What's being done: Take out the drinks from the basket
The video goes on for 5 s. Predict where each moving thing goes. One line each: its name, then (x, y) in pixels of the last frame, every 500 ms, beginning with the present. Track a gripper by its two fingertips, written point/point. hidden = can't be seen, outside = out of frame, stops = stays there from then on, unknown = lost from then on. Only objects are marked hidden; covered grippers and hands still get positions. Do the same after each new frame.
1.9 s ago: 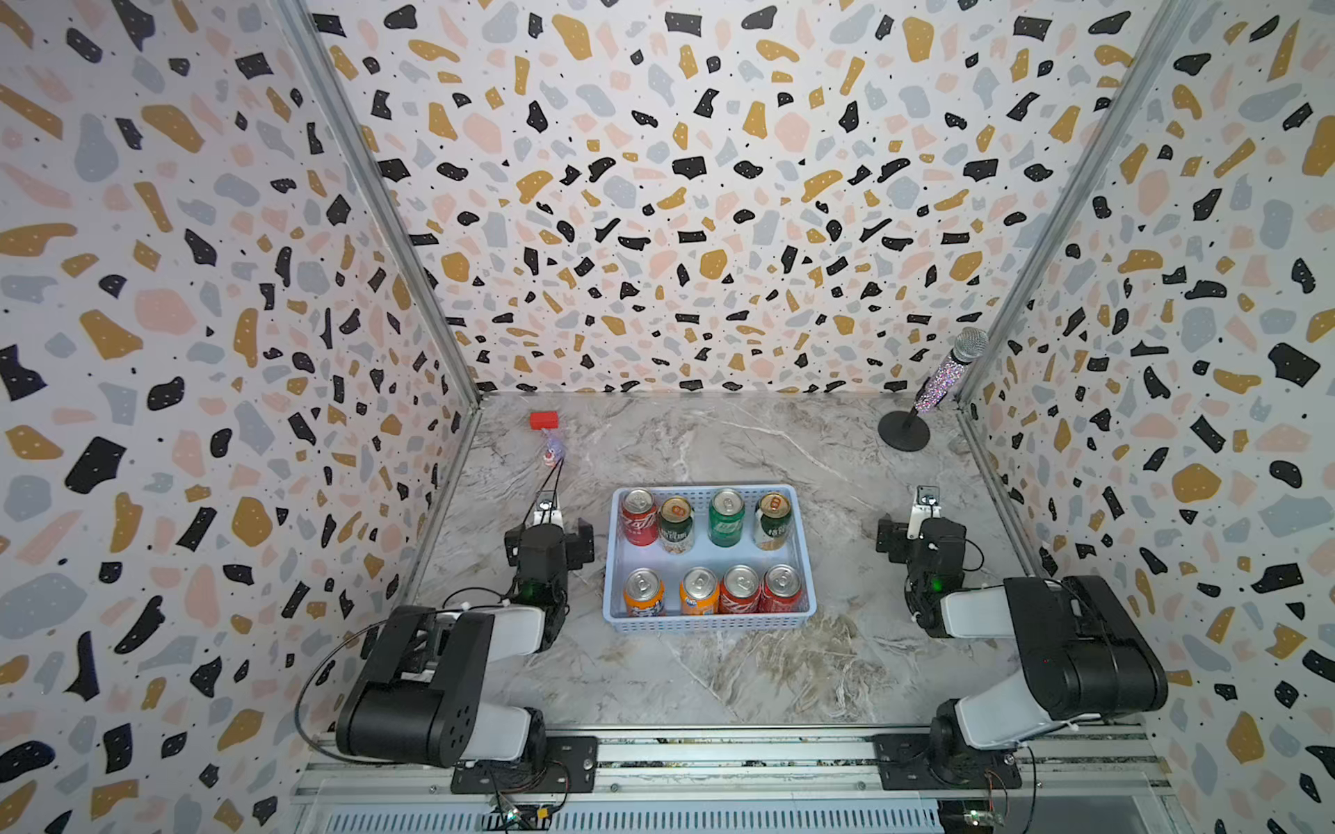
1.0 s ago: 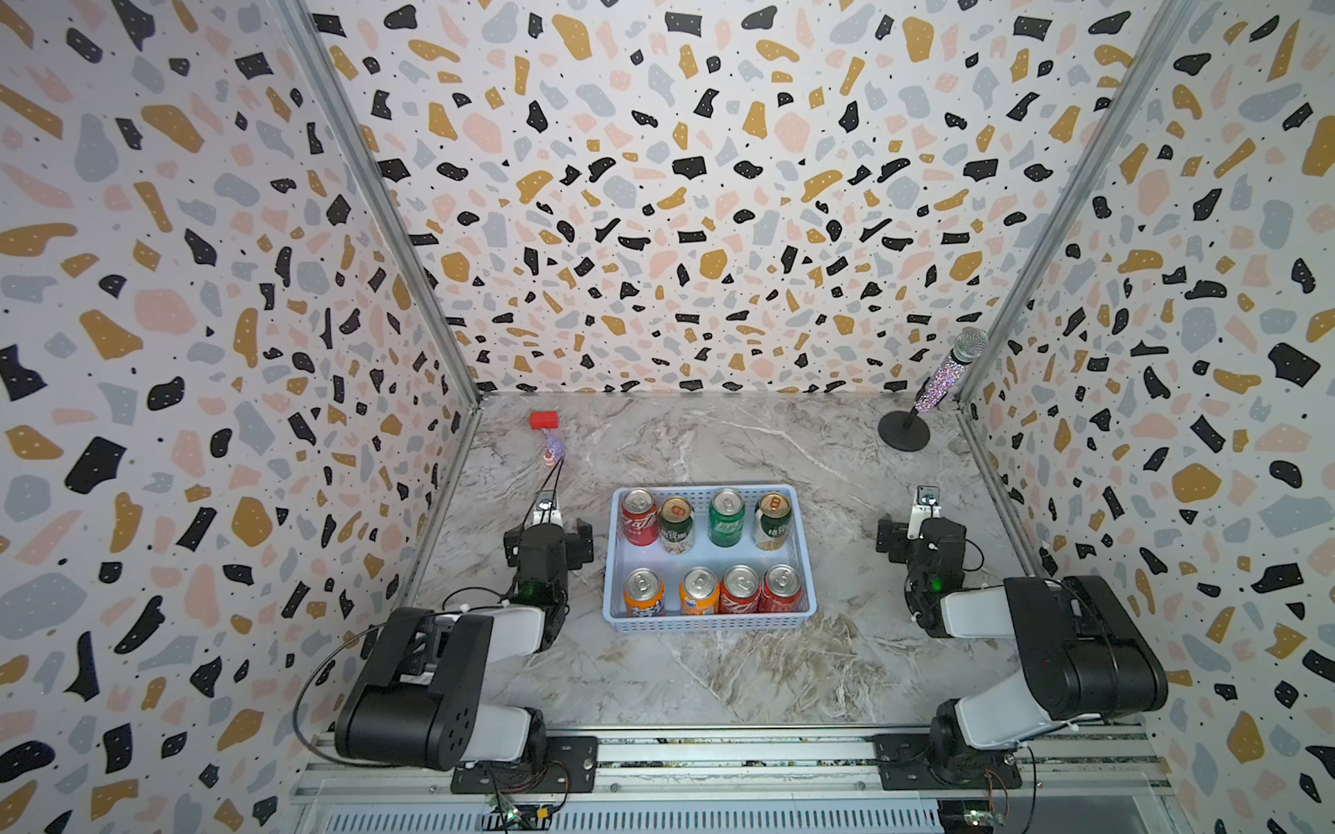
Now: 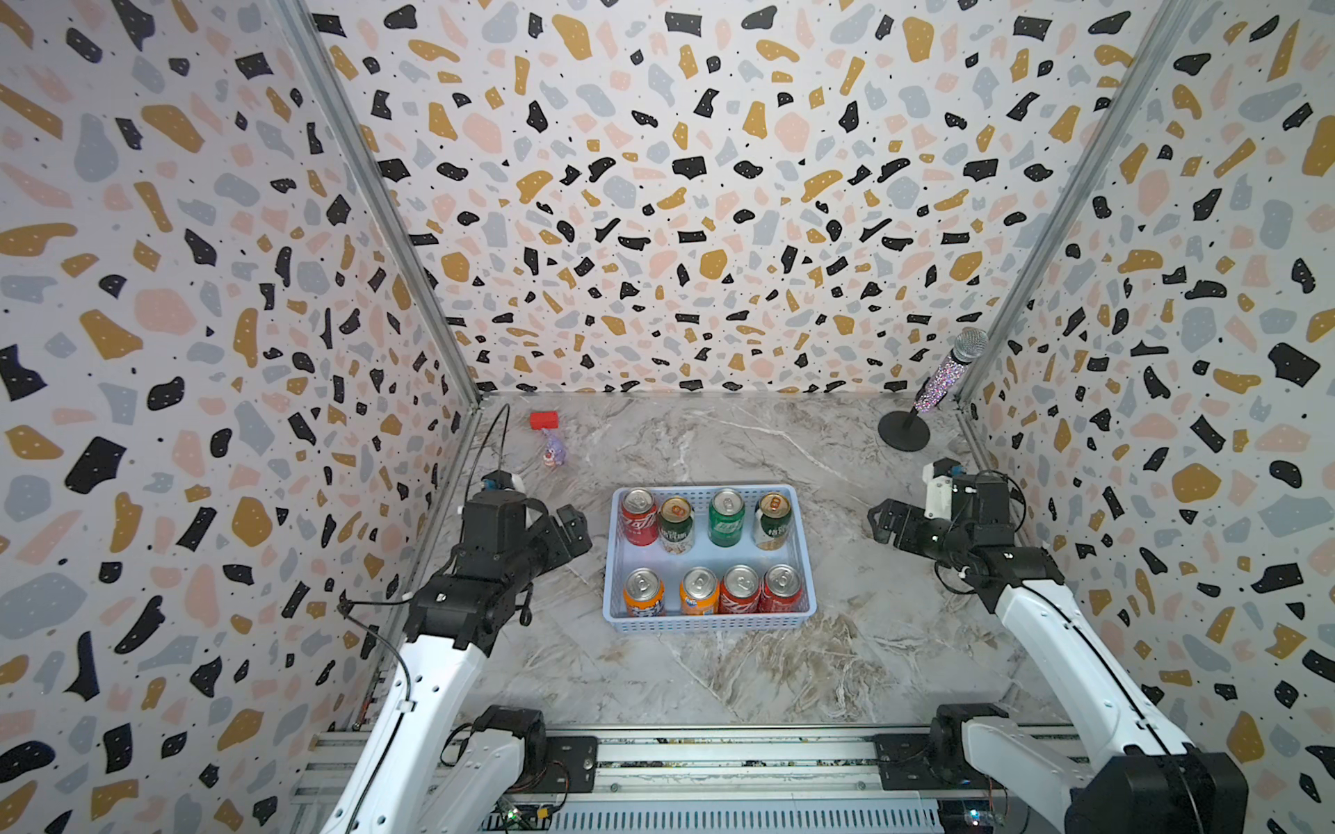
red cola can: (780, 590) (780, 590) (780, 590) (780, 590) (780, 590) hidden hidden hidden hidden (791, 544) (809, 540)
left gripper: (567, 509)/(590, 544) (590, 536)/(605, 571) (603, 533)/(613, 568) (609, 532)/(618, 567) (611, 530)/(620, 565) (611, 530)/(620, 565) (613, 530)/(621, 565) (613, 530)/(622, 565) (613, 530)/(622, 565) (665, 517)/(669, 549) (733, 497)/(735, 527)
right gripper: (870, 532)/(887, 505) (839, 563)/(845, 534) (806, 584)/(811, 554) (781, 601)/(788, 570) (770, 611)/(784, 582) (765, 614)/(786, 586) (761, 614)/(788, 588) (756, 610)/(791, 589) (763, 607)/(799, 588) (774, 563)/(807, 557) (797, 540)/(826, 543)

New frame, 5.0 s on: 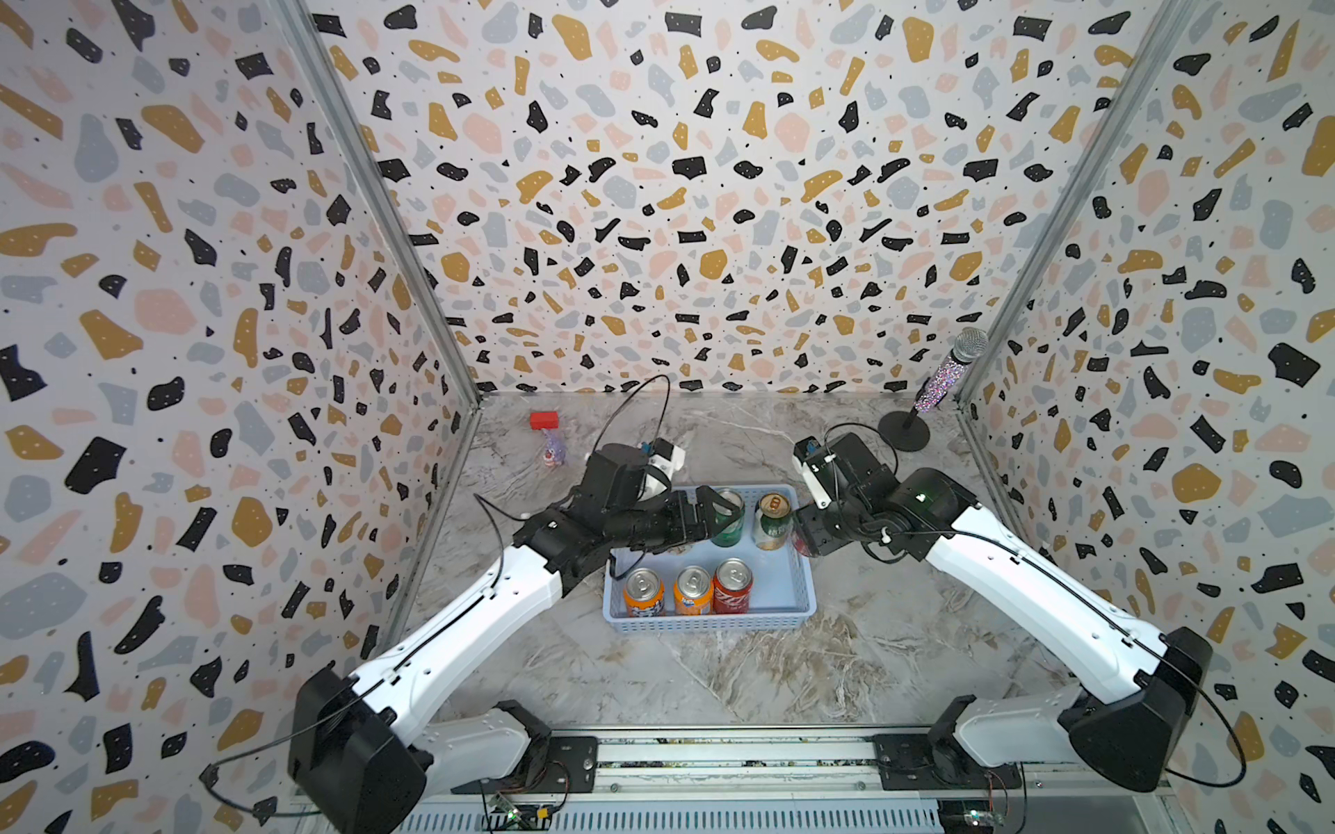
red cola can: (807, 538) (837, 576) (839, 590) stops
left gripper: (732, 496)/(734, 525) (747, 514)/(747, 545) (680, 516)/(685, 549) (640, 526)/(643, 565) (637, 531)/(639, 573) (641, 535)/(642, 576) (652, 539)/(650, 578) (655, 524)/(653, 559) (651, 497)/(649, 535) stops
right gripper: (795, 538)/(824, 540) (824, 574)/(854, 580) (825, 587)/(855, 595) (822, 594)/(853, 602) (820, 595)/(853, 606) (817, 580)/(845, 601) (808, 556)/(831, 578) (780, 530)/(803, 549) (757, 506)/(783, 524) stops

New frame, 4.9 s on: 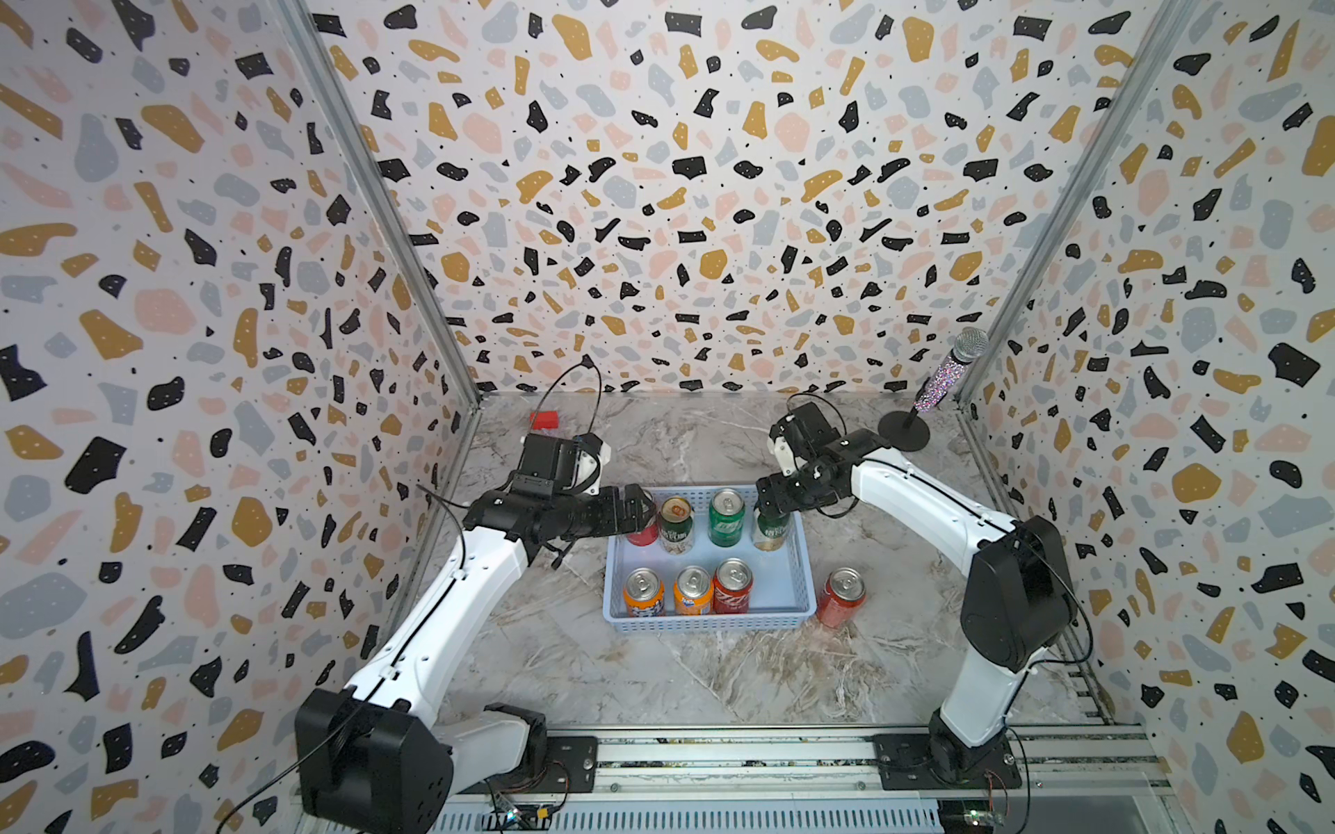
dark green can with gold top: (772, 521) (772, 521) (772, 521) (772, 521) (772, 521) (772, 517) (777, 500) (801, 487) (832, 501) (829, 522) (826, 528)
left gripper: (651, 492)/(651, 528) (652, 492)/(652, 528) (653, 492)/(653, 528) (653, 492)/(653, 528) (653, 491)/(654, 526) (658, 484)/(660, 518) (690, 474)/(691, 507) (723, 470)/(723, 500) (716, 471)/(716, 503) (682, 485)/(682, 520) (662, 496)/(662, 531)
right gripper: (755, 505)/(788, 517) (753, 507)/(788, 518) (752, 510)/(788, 519) (752, 513)/(788, 519) (753, 515)/(788, 519) (753, 510)/(788, 514) (758, 492)/(794, 497) (782, 477)/(817, 484) (812, 489)/(848, 496) (810, 511)/(845, 516) (806, 518)/(843, 522)

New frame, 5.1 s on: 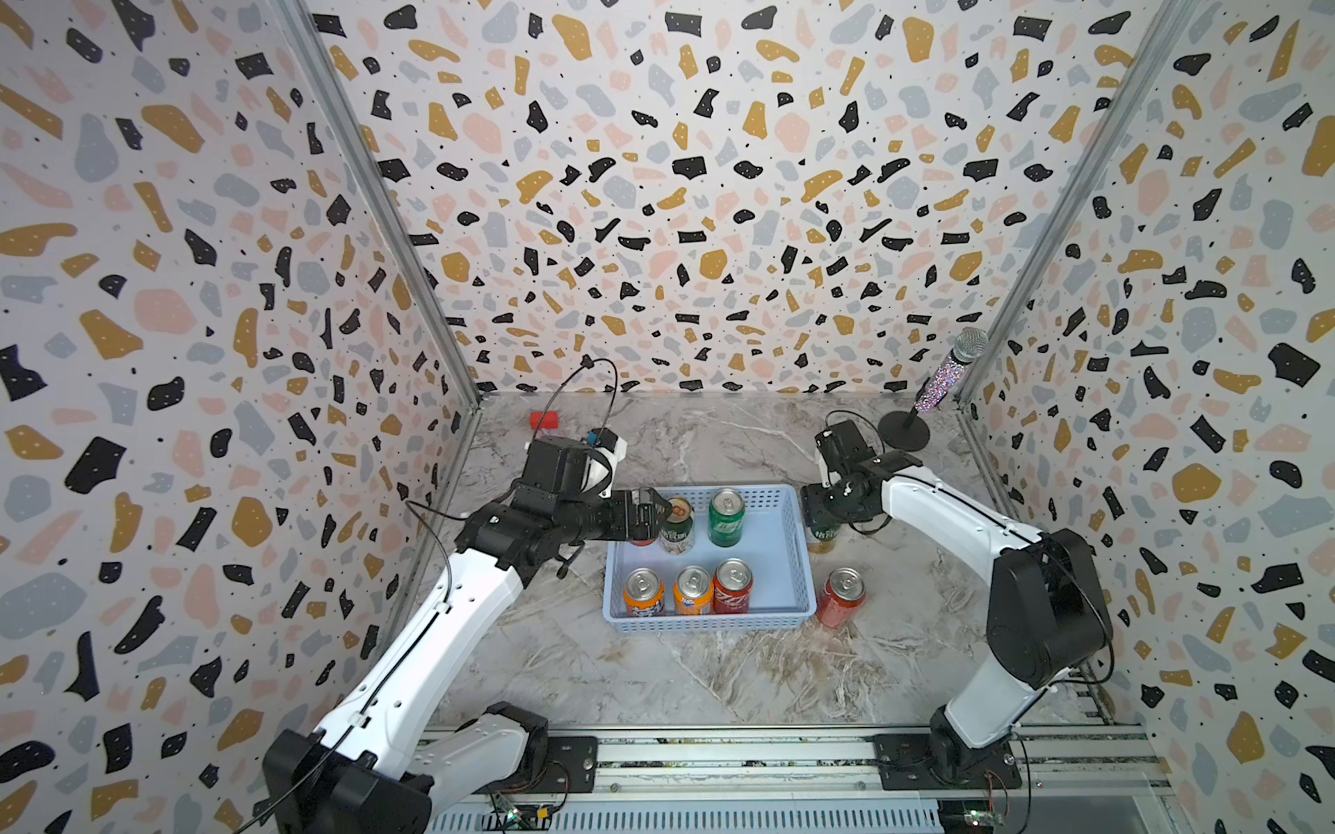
green soda can with silver top: (726, 517) (726, 517) (726, 517) (726, 517) (726, 517) (726, 517) (726, 517) (727, 517) (731, 516) (737, 508) (750, 473)
left gripper: (661, 496)/(661, 532) (661, 498)/(661, 534) (658, 498)/(658, 536) (651, 493)/(651, 528) (651, 490)/(652, 522) (651, 489)/(653, 520) (643, 484)/(647, 517) (645, 485)/(647, 519) (646, 483)/(648, 517) (649, 477)/(651, 510) (662, 455)/(665, 484)
right gripper: (805, 517)/(843, 521) (805, 518)/(841, 525) (809, 510)/(839, 524) (801, 500)/(824, 523) (770, 493)/(792, 516) (731, 486)/(755, 505) (706, 496)/(739, 508) (704, 505)/(743, 513) (709, 508)/(748, 513) (717, 504)/(753, 506) (733, 468)/(766, 471)

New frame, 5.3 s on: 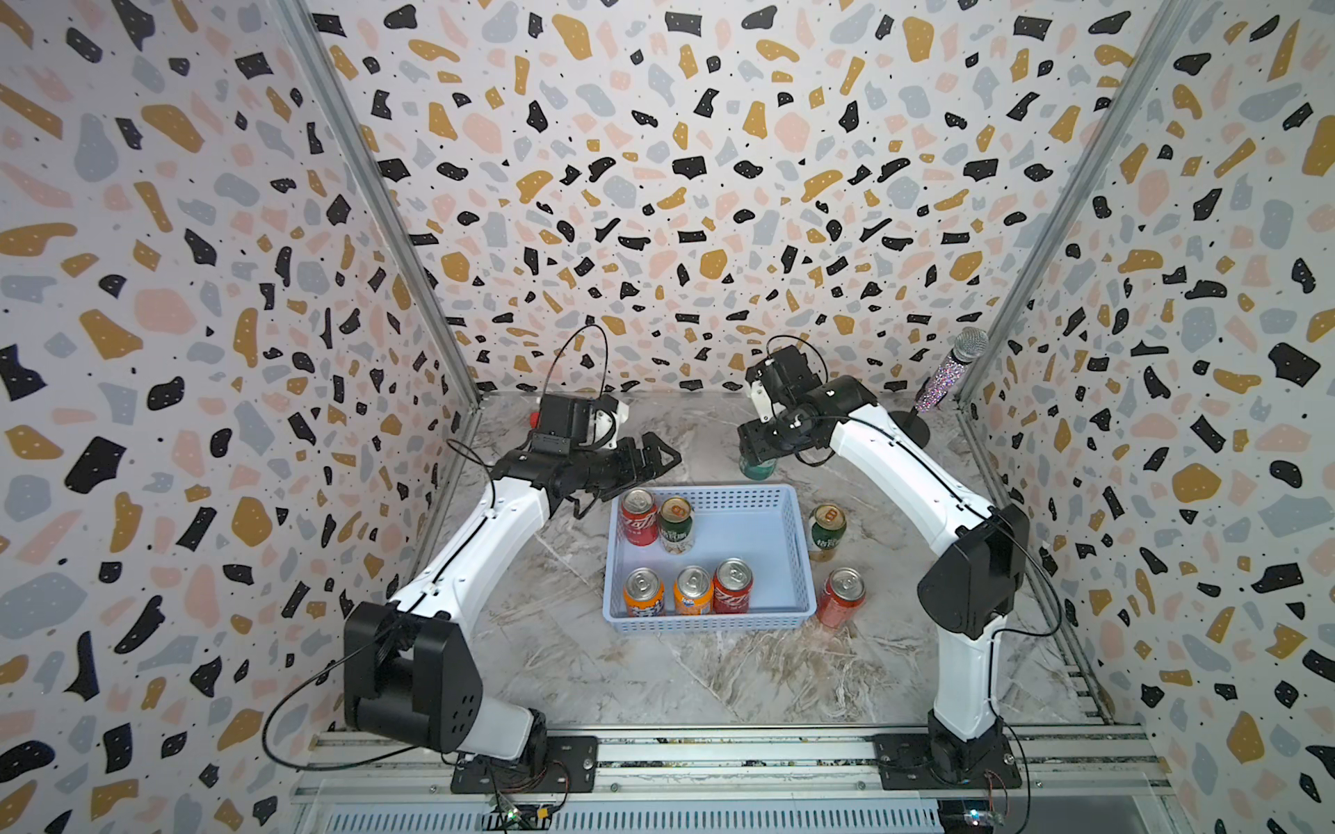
left gripper: (670, 442)/(674, 469) (670, 442)/(674, 469) (670, 442)/(674, 469) (670, 442)/(674, 469) (670, 442)/(674, 469) (669, 443)/(673, 470) (665, 458)/(669, 486) (654, 484)/(658, 515) (643, 491)/(647, 523) stops
right gripper: (743, 446)/(774, 450) (741, 452)/(774, 457) (738, 460)/(772, 463) (734, 465)/(770, 467) (734, 465)/(770, 466) (735, 460)/(769, 463) (747, 470)/(770, 486) (747, 532)/(773, 550) (733, 573)/(761, 590) (722, 588)/(753, 602) (717, 594)/(750, 603)

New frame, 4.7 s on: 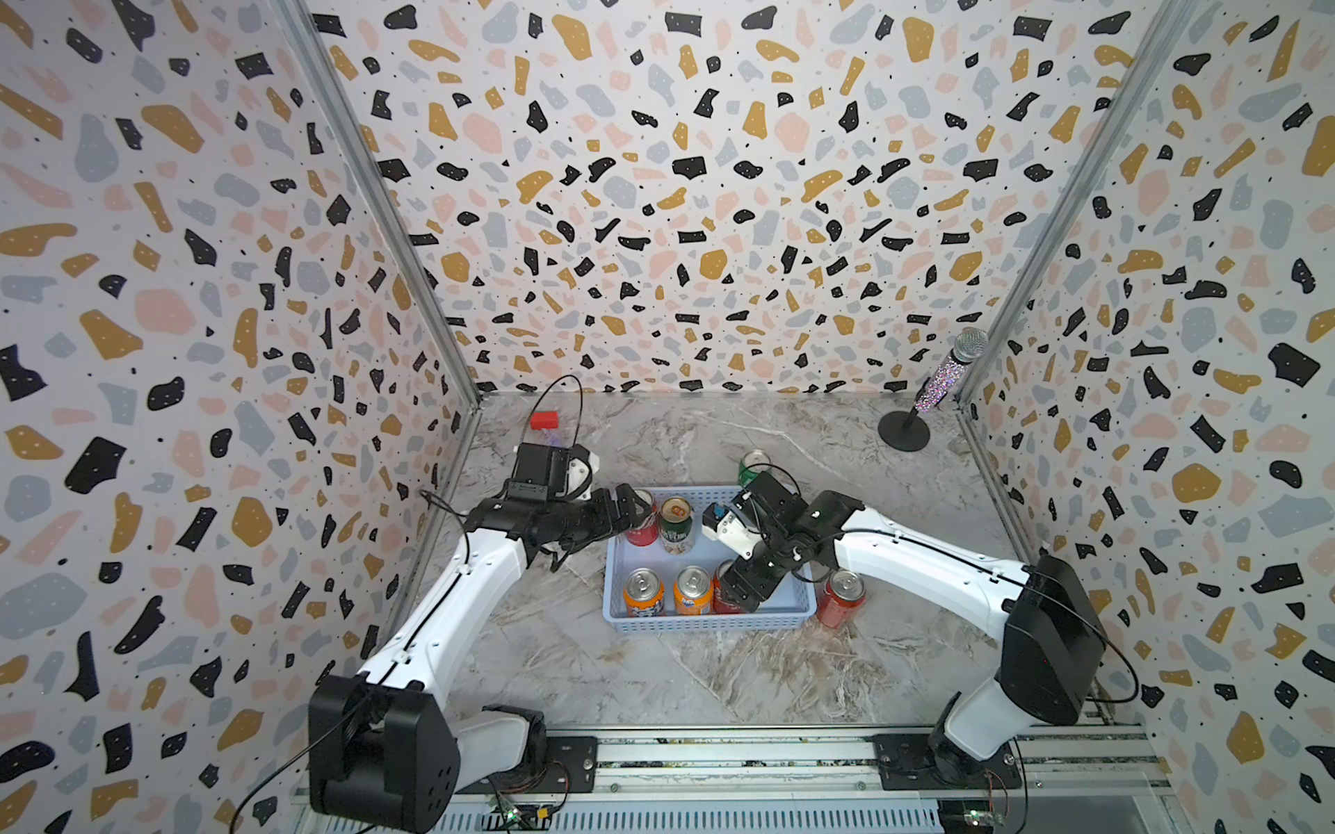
red cola can: (732, 586) (732, 586) (741, 578) (749, 561) (758, 582) (778, 627) (789, 647) (791, 653) hidden (788, 653) (788, 653)
left gripper: (643, 492)/(647, 523) (643, 490)/(647, 521) (641, 490)/(645, 521) (644, 491)/(648, 522) (667, 506)/(668, 538) (674, 523)/(674, 556) (669, 527)/(669, 560) (667, 526)/(667, 559) (667, 528)/(667, 561) (664, 528)/(664, 563) (640, 497)/(641, 533)
right gripper: (720, 592)/(751, 605) (715, 594)/(749, 603) (725, 580)/(757, 591) (733, 558)/(762, 575) (748, 580)/(776, 605) (766, 631)/(797, 653) (775, 652)/(806, 673) (773, 657)/(804, 679) (764, 659)/(799, 682) (765, 659)/(797, 684) (764, 607)/(792, 638)

